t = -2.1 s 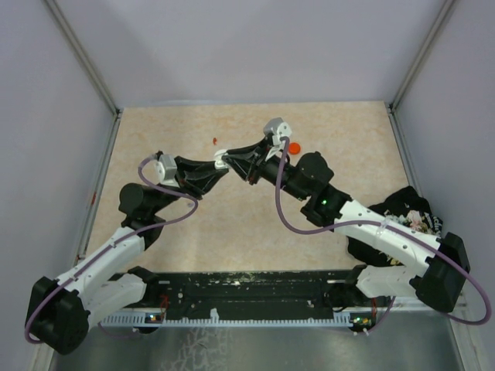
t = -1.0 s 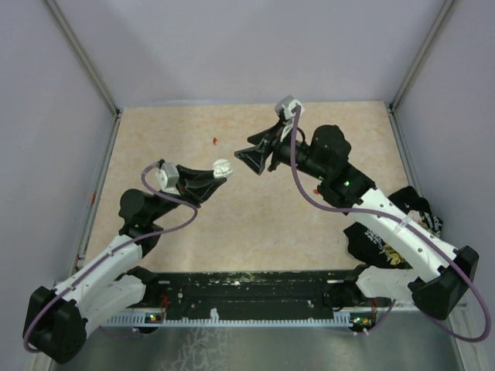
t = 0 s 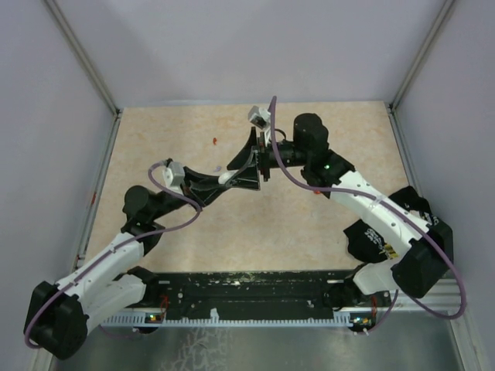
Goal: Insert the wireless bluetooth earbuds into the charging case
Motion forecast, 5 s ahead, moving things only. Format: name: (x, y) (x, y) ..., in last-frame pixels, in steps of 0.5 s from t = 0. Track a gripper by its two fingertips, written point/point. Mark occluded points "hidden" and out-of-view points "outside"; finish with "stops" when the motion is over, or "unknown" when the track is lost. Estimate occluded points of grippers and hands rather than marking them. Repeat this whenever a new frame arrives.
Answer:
white charging case: (227, 177) (236, 180) (257, 198) (268, 207) stops
robot's left gripper: (228, 179)/(230, 184) (235, 183)/(237, 186) (255, 201)/(257, 201) (267, 211)/(269, 210) (257, 209)/(267, 207) (231, 192)/(247, 193) (195, 180)/(217, 180) (181, 182)/(206, 182) (184, 180)/(208, 180) (187, 181)/(211, 181) (188, 182)/(212, 182)
robot's right gripper: (225, 183)/(227, 167) (242, 169)/(255, 156) (265, 173)/(284, 162) (272, 181)/(292, 169) (275, 181)/(297, 169) (281, 173)/(307, 162) (298, 155)/(323, 152) (294, 151)/(316, 151) (293, 165)/(311, 165) (294, 170)/(313, 168) (298, 166)/(313, 163)

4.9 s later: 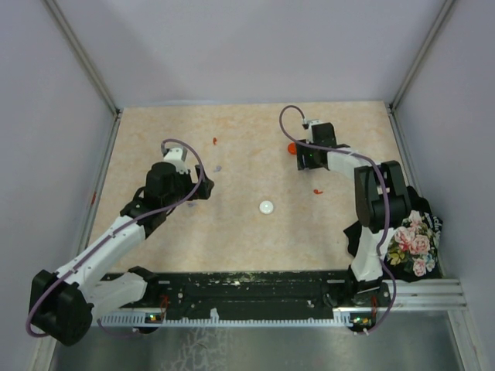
purple charging case: (309, 162) hidden hidden hidden (241, 170) (231, 169) (230, 171) (230, 173) (230, 174) (227, 176) (226, 179)
robot's left gripper: (188, 182)/(212, 182) (190, 183)/(212, 182) (195, 181)/(215, 180) (203, 178)/(219, 176) (211, 164)/(223, 165) (220, 172)/(228, 172) (226, 173)/(228, 173) (226, 173)/(228, 174) (226, 173)/(227, 176) (223, 174)/(224, 178) (222, 177)/(223, 181)
robot's right gripper: (298, 166)/(314, 163) (297, 168)/(310, 164) (292, 173)/(303, 169) (263, 166)/(274, 160) (234, 174)/(243, 163) (225, 176)/(234, 163) (224, 180)/(232, 166) (225, 186)/(237, 164) (235, 187)/(244, 165) (228, 191)/(231, 172) (226, 189)/(227, 179)

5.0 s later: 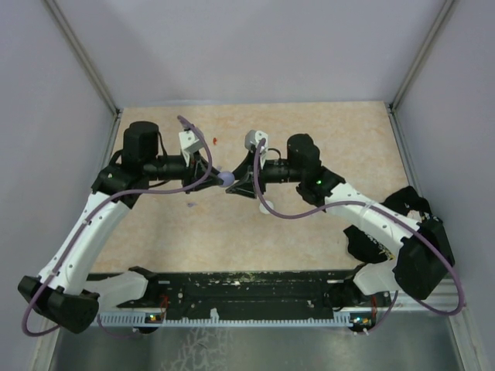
purple charging case: (226, 179) (226, 181) (226, 179) (227, 178) (227, 180) (239, 178) (255, 174) stops
robot's left gripper: (222, 177)/(223, 181) (221, 178)/(223, 182) (218, 170)/(223, 178) (215, 166)/(223, 175) (211, 159)/(221, 169) (193, 159)/(209, 166) (198, 168)/(213, 171) (209, 161)/(219, 163) (216, 163)/(223, 164) (215, 166)/(221, 167) (216, 168)/(220, 169)
robot's right gripper: (226, 189)/(227, 179) (226, 187)/(227, 183) (227, 184)/(228, 180) (228, 185)/(228, 180) (228, 188)/(228, 184) (243, 188)/(245, 184) (256, 181)/(259, 178) stops

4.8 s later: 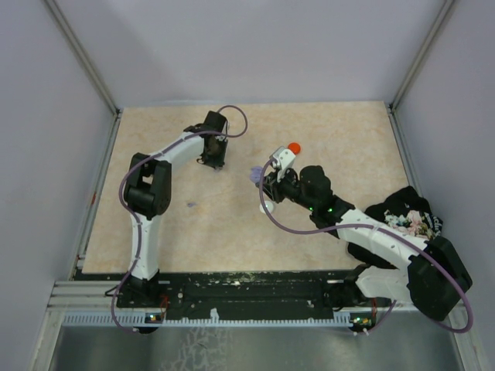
purple charging case: (257, 175) (257, 175) (255, 172) (251, 163) (246, 156) (241, 153) (237, 154) stops
purple earbud: (218, 169) (218, 169) (217, 157) hidden (233, 141) (236, 147) (237, 151) (237, 154) stops
robot's left gripper: (215, 168)/(220, 168) (217, 168)/(220, 169) (218, 156)/(220, 156) (222, 138)/(224, 138) (230, 142)/(232, 142) (235, 146)/(236, 146) (236, 147)/(237, 147) (237, 152)/(237, 152) (236, 153)/(237, 153) (232, 152)/(234, 152) (230, 150)/(234, 150)
robot's right gripper: (258, 182)/(261, 179) (258, 182)/(261, 179) (257, 181)/(260, 178) (252, 170)/(255, 167) (245, 163)/(248, 159) (239, 159)/(242, 156) (235, 161)/(238, 157) stops

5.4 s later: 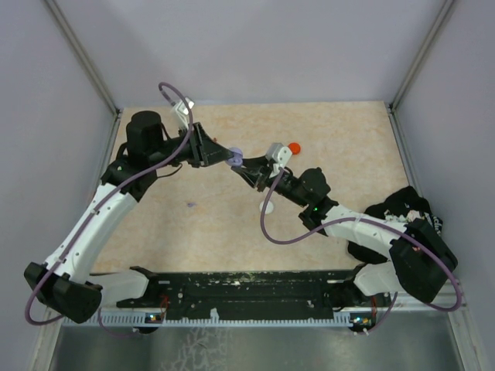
robot's left gripper: (229, 154)/(233, 154) (232, 154)/(236, 155) (235, 155)/(239, 157) (237, 157)/(241, 160) (235, 162)/(239, 166) (237, 169)/(241, 175) (227, 164)/(233, 171) (226, 169)/(233, 175) (231, 170)/(237, 175) (234, 170)/(240, 174) (211, 167)/(222, 170)
robot's right gripper: (233, 164)/(236, 160) (233, 165)/(236, 161) (232, 166)/(235, 162) (230, 169)/(232, 165) (229, 174)/(231, 170) (226, 180)/(227, 175) (227, 176)/(229, 171) (228, 173)/(230, 169) (228, 173)/(230, 169) (228, 173)/(230, 168) (236, 172)/(239, 168)

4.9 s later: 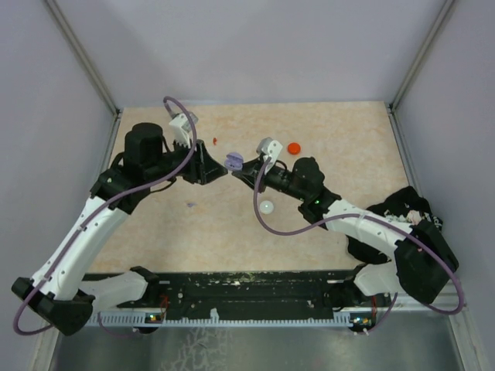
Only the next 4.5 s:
purple charging case: (234, 162) (245, 167) (250, 170) (253, 173) (255, 175) (256, 177) (257, 178) (256, 178) (256, 179) (254, 173)
purple earbud: (234, 162) (246, 168) (251, 171) (254, 173) (255, 175) (257, 177) (257, 179) (257, 179) (256, 180) (255, 174)
purple earbud: (191, 205) (191, 205) (191, 205) (191, 205) (191, 205) (191, 205) (191, 206) (191, 206) (188, 203) (188, 175)
robot's left gripper: (217, 167)/(227, 170) (186, 194)/(205, 192) (178, 208)/(200, 200) (181, 209)/(193, 199) (185, 210)/(191, 202) (186, 208)/(190, 202) (187, 208)/(191, 203) (187, 208)/(190, 204) (184, 202)/(185, 201) (181, 173)/(183, 172)
robot's right gripper: (233, 170)/(236, 166) (246, 175)/(249, 171) (252, 178)/(254, 174) (254, 181)/(257, 178) stops

